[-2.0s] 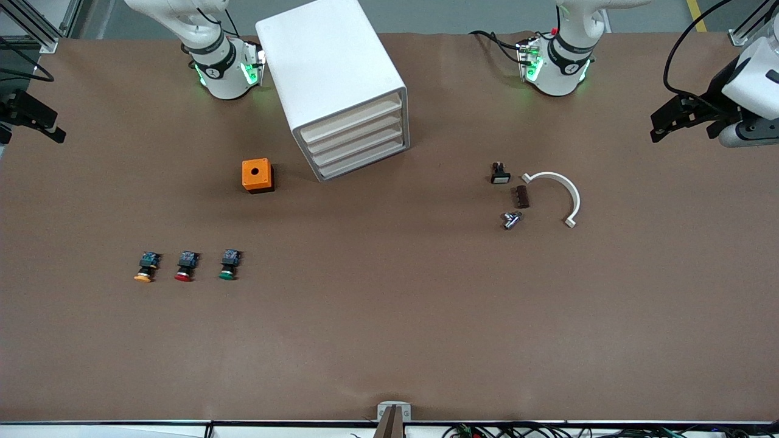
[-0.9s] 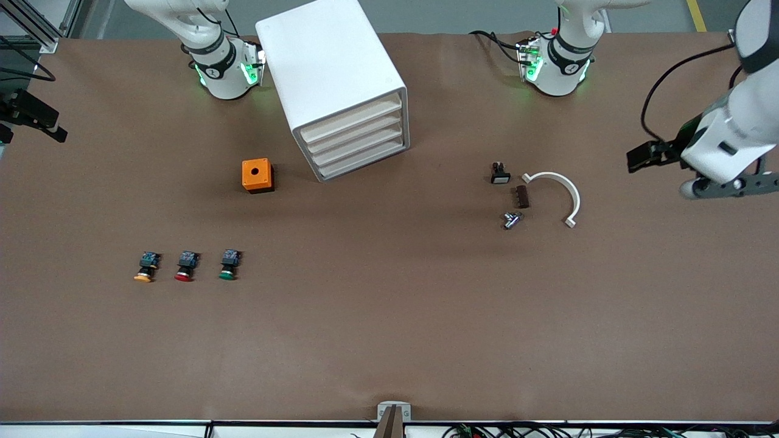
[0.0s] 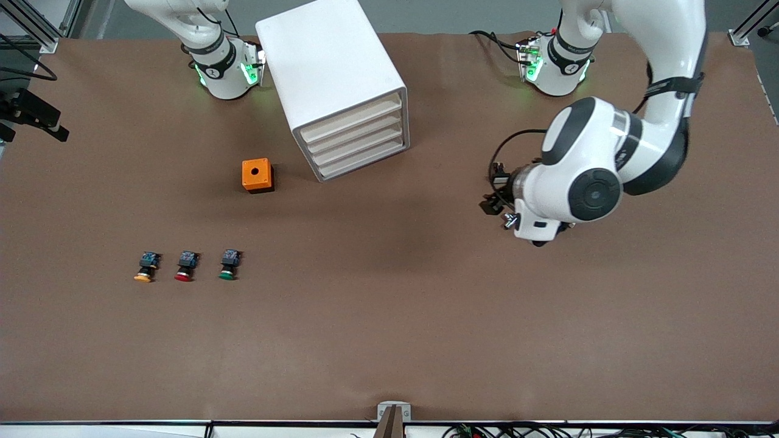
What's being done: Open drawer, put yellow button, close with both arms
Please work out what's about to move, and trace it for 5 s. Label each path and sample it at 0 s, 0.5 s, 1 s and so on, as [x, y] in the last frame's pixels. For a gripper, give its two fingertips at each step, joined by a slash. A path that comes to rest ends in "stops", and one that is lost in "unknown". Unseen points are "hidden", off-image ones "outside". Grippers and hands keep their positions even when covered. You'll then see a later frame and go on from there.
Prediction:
yellow push button: [147, 266] [147, 266] [147, 266] [147, 266] [147, 266] [147, 266] [147, 266] [147, 266] [144, 264] [138, 259] [164, 227]
white drawer: [337, 83] [337, 83] [337, 83] [337, 83] [337, 83] [340, 91] [354, 119] [365, 143] stops
robot's left gripper: [488, 198]/[518, 173] [436, 186]/[453, 152] [403, 164]/[408, 129] [383, 150]/[379, 126] [368, 131]/[363, 114] [362, 119]/[360, 115] [383, 155]/[382, 151] [395, 186]/[393, 176] [417, 223]/[415, 190] [475, 258]/[477, 222] [513, 270]/[524, 233]
robot's right gripper: [15, 137]/[65, 137] [14, 138]/[64, 138] [13, 138]/[63, 138] [12, 138]/[62, 138] [24, 159]/[72, 161] [47, 230]/[87, 232] [100, 258]/[132, 262] [124, 259]/[154, 264] [141, 258]/[161, 261] [138, 256]/[151, 259] [156, 214]/[168, 221]

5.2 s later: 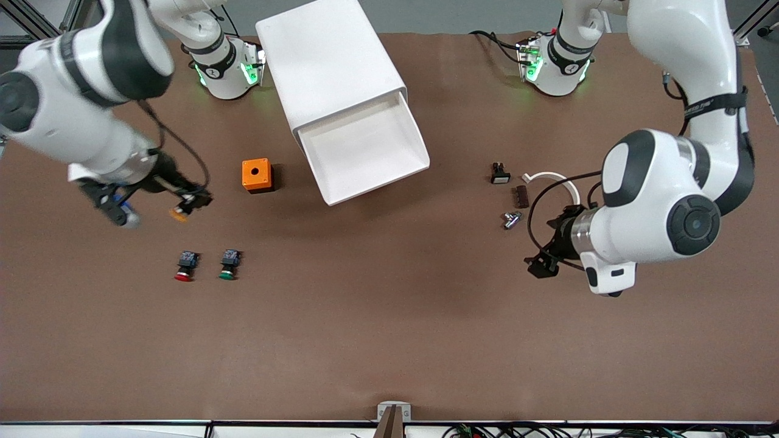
yellow push button: [185, 206] [280, 164] [320, 156] [355, 153] [359, 165] [358, 156] hidden hidden hidden hidden hidden
white drawer: [364, 146] [364, 146] [364, 146] [364, 146] [364, 146] [361, 138] [350, 112] [337, 83] stops
robot's left gripper: [528, 262]/[548, 227] [534, 229]/[568, 205] [489, 222]/[525, 207] [443, 221]/[478, 212] [410, 216]/[443, 205] [385, 197]/[416, 183] [359, 165]/[389, 152] [345, 142]/[374, 128] [359, 163]/[387, 146] [463, 234]/[492, 209] [592, 236]/[627, 213]
robot's right gripper: [195, 191]/[206, 202] [293, 151]/[302, 164] [349, 123]/[358, 136] [364, 142]/[372, 155] [360, 143]/[378, 168] [275, 158]/[312, 176] [152, 179]/[196, 182] [71, 180]/[116, 175] [45, 179]/[91, 175] [34, 178]/[82, 175] [26, 171]/[77, 167]

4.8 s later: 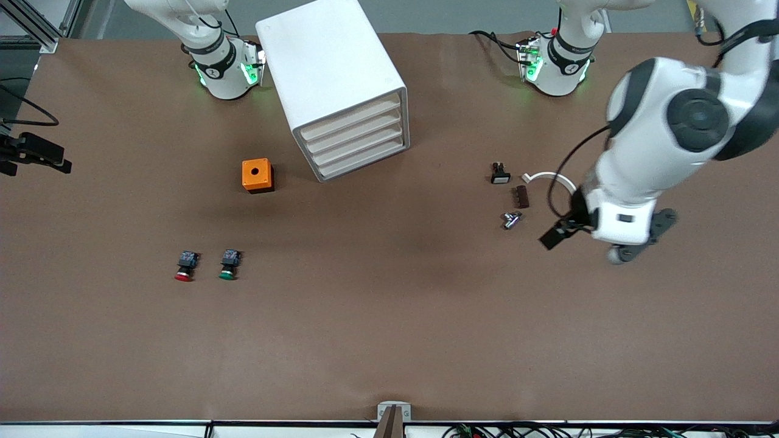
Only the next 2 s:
robot's left gripper: [547, 244]/[578, 219] [633, 211]/[674, 192] [668, 160]/[720, 151] [651, 131]/[703, 129] [652, 131]/[703, 128]
robot's right gripper: [18, 171]/[68, 168] [27, 166]/[79, 161] [22, 150]/[74, 146] [27, 149]/[78, 145] [28, 146]/[79, 142]

